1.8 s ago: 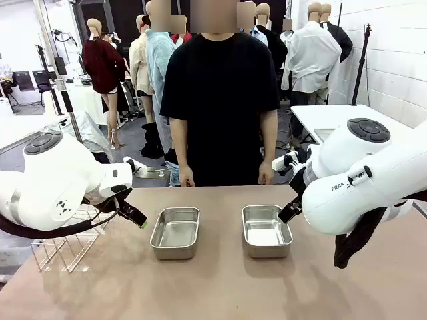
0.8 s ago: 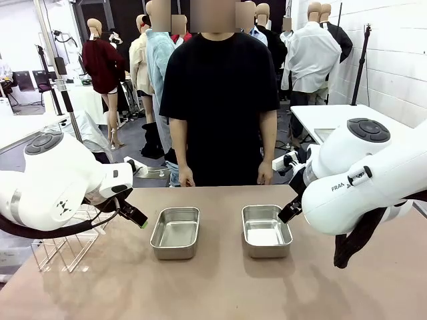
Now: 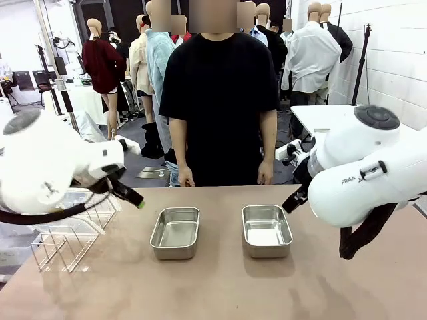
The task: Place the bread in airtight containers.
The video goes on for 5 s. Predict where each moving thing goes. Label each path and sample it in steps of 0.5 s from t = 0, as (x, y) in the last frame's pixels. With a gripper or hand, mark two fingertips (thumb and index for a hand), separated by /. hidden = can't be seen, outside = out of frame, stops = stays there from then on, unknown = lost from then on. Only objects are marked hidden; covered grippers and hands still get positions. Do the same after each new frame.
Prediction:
perforated metal tray: (355, 141) (355, 141) (355, 141) (355, 141) (355, 141) (355, 141) (354, 141) (328, 139) (261, 147) (219, 153) (218, 150)
golden croissant: hidden hidden (356, 138) (356, 138) (356, 138) (356, 138) (356, 137) (329, 136) (248, 144) (201, 151) (200, 148)
golden croissant: hidden hidden hidden hidden hidden hidden hidden (331, 130) (268, 142) (226, 150) (225, 147)
metal tongs: hidden hidden (360, 147) (360, 147) (360, 147) (360, 147) (361, 147) (322, 145) (229, 145) (177, 148) (176, 145)
hand on the left: (193, 185)/(185, 189) (193, 185)/(185, 189) (193, 185)/(185, 189) (194, 185)/(185, 189) (233, 171)/(227, 177) (323, 142)/(325, 151) (349, 148)/(347, 155) (308, 145)/(304, 153) (220, 141)/(214, 149) (173, 143)/(165, 149) (173, 139)/(164, 145)
hand on the right: (259, 183)/(266, 185) (259, 183)/(266, 185) (259, 183)/(266, 185) (259, 183)/(266, 185) (281, 160)/(288, 161) (320, 125)/(328, 123) (326, 128)/(332, 125) (327, 125)/(333, 123) (292, 138)/(300, 138) (264, 147)/(273, 149) (263, 144)/(272, 147)
robot's left gripper: (142, 209)/(121, 197) (120, 174)/(99, 165) (105, 171)/(87, 162) (109, 173)/(91, 165) stops
robot's right gripper: (308, 196)/(286, 212) (309, 161)/(286, 176) (337, 141)/(315, 153) stops

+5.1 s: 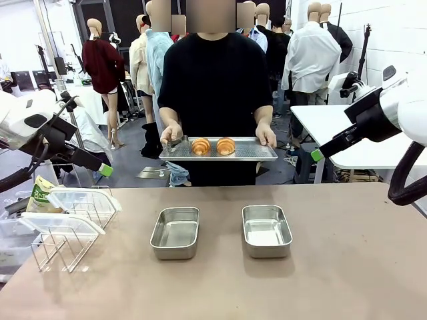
hand on the left: (173, 138)/(165, 143) (178, 138)/(169, 143) (181, 139)/(172, 143) stops
robot's left gripper: (109, 173)/(91, 164) (110, 173)/(92, 164) (148, 179)/(128, 169) (154, 191)/(130, 185) (157, 197)/(132, 191) (178, 210)/(150, 205) (172, 224)/(144, 220) (165, 226)/(136, 226) (166, 231)/(138, 232) stops
robot's right gripper: (336, 144)/(314, 156) (334, 144)/(313, 156) (324, 166)/(298, 173) (313, 172)/(285, 179) (313, 180)/(285, 187) (309, 206)/(278, 207) (309, 218)/(279, 219) (308, 217)/(278, 218) (303, 220)/(275, 219) (301, 220)/(273, 220) (299, 226)/(270, 226)

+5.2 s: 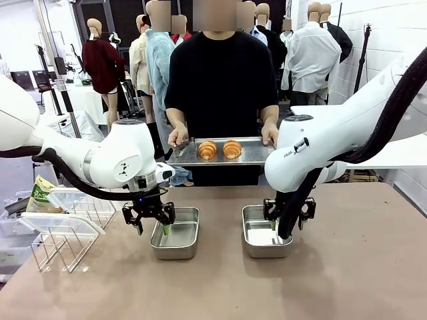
stainless steel container: (175, 233) (175, 233) (174, 233) (173, 228) (172, 206) (169, 187) (169, 182) stops
stainless steel container: (266, 231) (267, 231) (272, 231) (272, 227) (277, 207) (286, 187) stops
perforated metal tray: (225, 151) (225, 151) (225, 151) (225, 151) (225, 151) (225, 151) (224, 151) (224, 151) (223, 151) (221, 156) (219, 161)
golden croissant: (207, 150) (207, 150) (208, 150) (208, 151) (208, 151) (207, 150) (207, 149) (207, 149) (205, 151) (204, 156) (203, 163)
golden croissant: (232, 149) (232, 149) (233, 149) (233, 150) (233, 150) (233, 149) (232, 149) (232, 149) (230, 149) (228, 152) (226, 157)
metal tongs: (183, 145) (183, 145) (184, 145) (184, 145) (184, 145) (183, 145) (183, 145) (183, 145) (184, 144) (189, 142) (195, 140)
hand on the left: (178, 142)/(173, 147) (179, 142)/(173, 147) (179, 142)/(174, 147) (179, 143)/(174, 147) (179, 143)/(174, 147) (179, 142)/(173, 147) (178, 142)/(172, 147) (178, 142)/(172, 147) (187, 140)/(174, 145) (195, 137)/(179, 143) (197, 133)/(184, 140)
hand on the right: (265, 143)/(276, 145) (266, 143)/(276, 145) (266, 143)/(277, 145) (266, 143)/(277, 145) (266, 143)/(277, 145) (267, 143)/(278, 145) (269, 142)/(278, 145) (269, 142)/(278, 145) (267, 142)/(275, 143) (263, 142)/(271, 143) (259, 143)/(266, 144)
robot's left gripper: (166, 233)/(141, 233) (161, 237)/(149, 237) (157, 238)/(156, 238) (155, 236)/(154, 236) (154, 215)/(153, 215) (150, 194)/(149, 194) (150, 189)/(149, 189) stops
robot's right gripper: (299, 228)/(272, 228) (293, 233)/(282, 233) (289, 234)/(287, 234) (289, 233)/(288, 233) (293, 211)/(291, 211) (304, 187)/(302, 187) stops

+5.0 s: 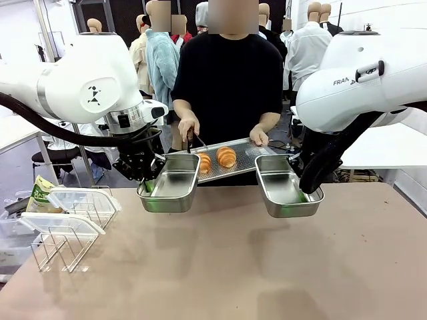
stainless steel container: (169, 183) (169, 183) (169, 183) (169, 183) (169, 183) (169, 183) (169, 183) (169, 183) (171, 187) (176, 205) (181, 222)
perforated metal tray: (219, 161) (222, 163) (223, 160) (227, 159) (227, 157) (225, 153) (218, 151) (218, 146) (220, 144) (223, 145) (224, 144)
golden croissant: (203, 163) (203, 145) (188, 149) (181, 177) (181, 182) (181, 182) (181, 182) (181, 182) (182, 186) (187, 205) (191, 221)
golden croissant: (226, 157) (230, 158) (231, 155) (234, 154) (234, 152) (232, 148) (223, 146) (222, 142) (224, 141) (227, 140) (228, 140)
metal tongs: (195, 140) (195, 133) (182, 126) (179, 127) (186, 123) (194, 142) (189, 142) (188, 140) (190, 138) (195, 138) (196, 137)
hand on the left: (197, 133)/(184, 140) (197, 125)/(185, 132) (186, 116)/(172, 123) (186, 117)/(171, 123) (192, 118)/(179, 126) (194, 135)/(183, 142) (187, 137)/(175, 144) (188, 134)/(176, 141) (192, 132)/(180, 139) (197, 131)/(184, 139) (199, 131)/(185, 138)
hand on the right: (259, 143)/(266, 144) (262, 145)/(269, 145) (264, 143)/(271, 143) (267, 142)/(274, 143) (268, 141)/(274, 142) (263, 139)/(270, 140) (251, 136)/(257, 137) (252, 133)/(259, 133) (257, 132)/(264, 133) (261, 132)/(269, 133) (263, 132)/(270, 133)
robot's left gripper: (150, 190)/(149, 190) (150, 190)/(149, 190) (150, 190)/(149, 190) (150, 190)/(149, 190) (150, 190)/(149, 190) (150, 190)/(149, 190) (150, 190)/(149, 190) (150, 190)/(149, 190) (150, 192)/(149, 191) (157, 211)/(156, 211) (163, 230)/(162, 230)

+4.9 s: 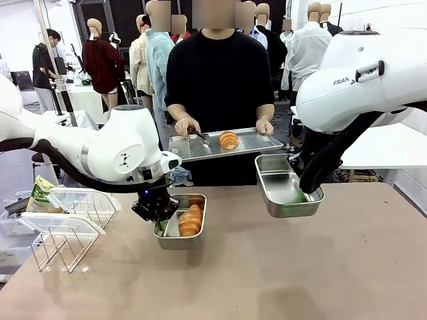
stainless steel container: (181, 221) (181, 224) (181, 228) (181, 233) stops
golden croissant: (191, 221) (191, 224) (191, 228) (190, 232) stops
metal tongs: (196, 137) (196, 137) (196, 137) (196, 137) (197, 137) (197, 137) (196, 136) (195, 135) (195, 135) (195, 136) (208, 126)
hand on the left: (199, 131)/(185, 138) (199, 131)/(185, 138) (199, 131)/(186, 138) (199, 131)/(186, 138) (199, 131)/(187, 138) (199, 131)/(187, 139) (199, 130)/(186, 138) (198, 130)/(185, 137) (198, 130)/(186, 137) (198, 130)/(186, 138) (207, 120)/(196, 128)
robot's left gripper: (163, 227)/(162, 227) (163, 233)/(162, 233) (165, 235)/(164, 235) (167, 238)/(159, 238) (172, 235)/(152, 236) (176, 230)/(147, 233) (176, 232)/(147, 234) (171, 225)/(142, 226) (154, 185)/(125, 184) (152, 168)/(124, 163) (151, 168)/(123, 163)

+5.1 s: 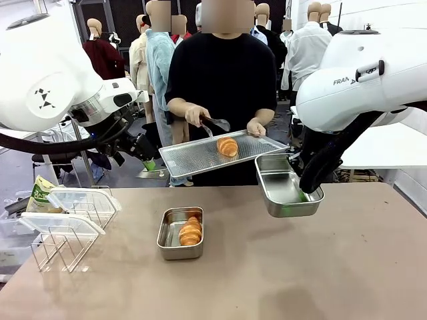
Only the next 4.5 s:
perforated metal tray: (222, 153) (227, 154) (232, 155) (236, 155) (234, 154) (230, 153) (219, 151) (216, 155) (214, 148) (216, 147)
golden croissant: (227, 147) (245, 145) (263, 144) (281, 172) (283, 180) (286, 187) stops
metal tongs: (211, 124) (227, 122) (242, 119) (262, 135) (238, 128) (216, 126) (201, 140) (199, 143) (199, 136) (202, 135)
hand on the left: (209, 117)/(199, 126) (222, 109)/(212, 118) (235, 101)/(225, 109) (257, 110)/(246, 119) (232, 114)/(222, 123) (210, 120)/(201, 129) (198, 134)/(188, 142) (196, 138)/(186, 146) (196, 130)/(186, 138) (201, 129)/(189, 137)
hand on the right: (257, 135)/(263, 135) (261, 133)/(267, 133) (265, 130)/(271, 132) (270, 133)/(277, 134) (271, 135)/(277, 135) (268, 136)/(274, 136) (253, 136)/(260, 136) (249, 138)/(255, 138) (250, 132)/(257, 132) (254, 131)/(260, 131)

